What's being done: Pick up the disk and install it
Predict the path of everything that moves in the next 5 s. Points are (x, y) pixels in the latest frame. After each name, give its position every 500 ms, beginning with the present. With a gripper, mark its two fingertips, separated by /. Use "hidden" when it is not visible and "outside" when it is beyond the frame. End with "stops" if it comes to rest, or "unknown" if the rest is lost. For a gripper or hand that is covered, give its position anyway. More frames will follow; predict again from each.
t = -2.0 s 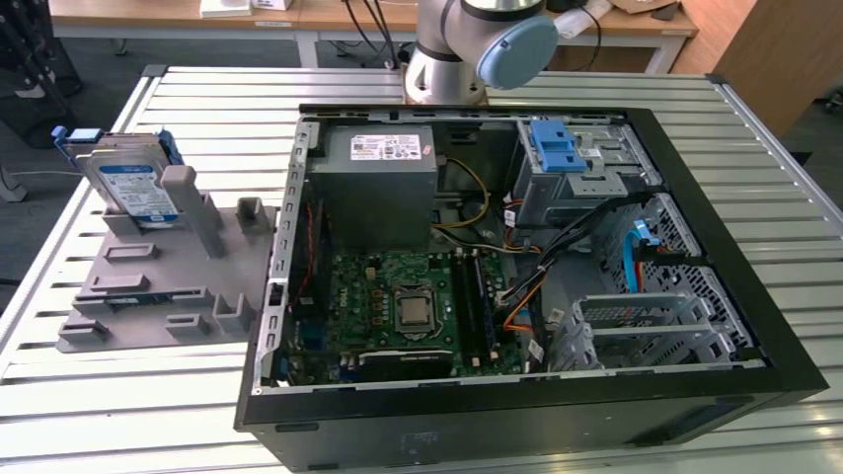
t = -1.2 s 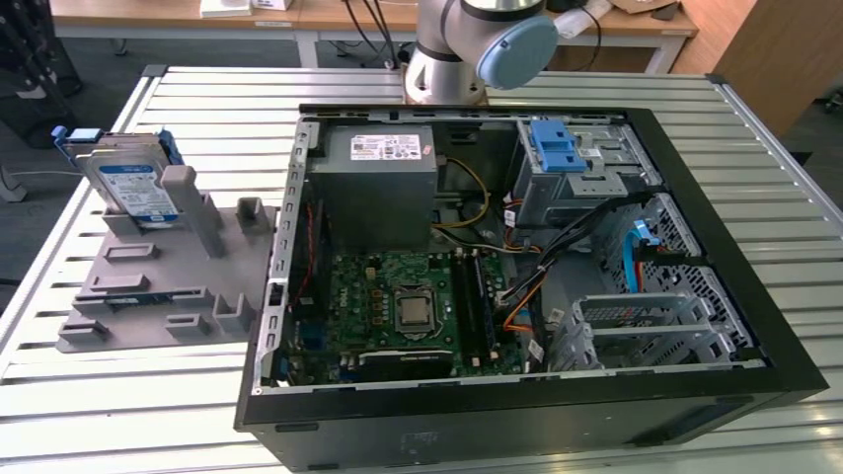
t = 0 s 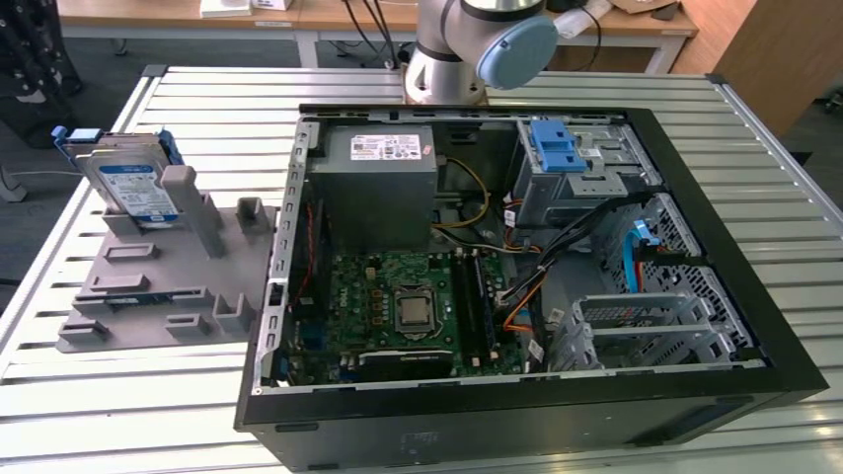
gripper: (60, 115)/(59, 116) (67, 110)/(56, 122) (74, 109)/(61, 125) (74, 109)/(61, 124) (74, 109)/(61, 125) (74, 109)/(61, 125) (76, 105)/(57, 128) (79, 100)/(53, 133) (82, 103)/(57, 137) stops

